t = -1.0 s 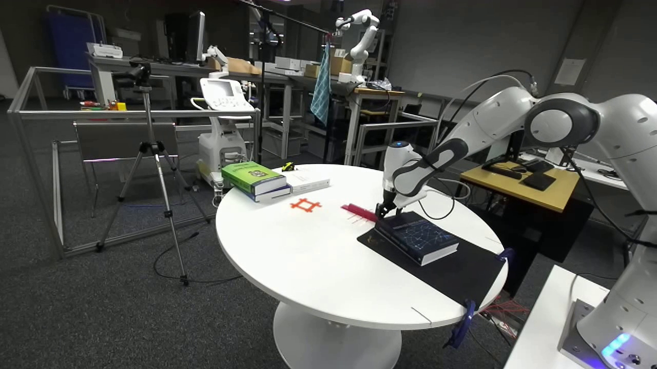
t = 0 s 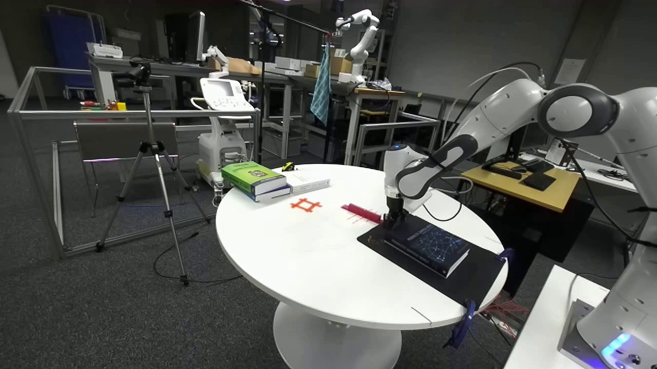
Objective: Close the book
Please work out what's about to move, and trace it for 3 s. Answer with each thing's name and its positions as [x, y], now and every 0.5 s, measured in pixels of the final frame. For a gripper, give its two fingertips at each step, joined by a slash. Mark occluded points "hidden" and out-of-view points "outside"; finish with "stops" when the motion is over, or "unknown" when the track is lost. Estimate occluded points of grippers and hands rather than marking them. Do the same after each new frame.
gripper: [402, 224]/[391, 235] [406, 224]/[396, 236] [394, 213]/[383, 224] [401, 199]/[389, 207] [425, 188]/[411, 195] [456, 178]/[440, 187] [467, 175]/[451, 184]

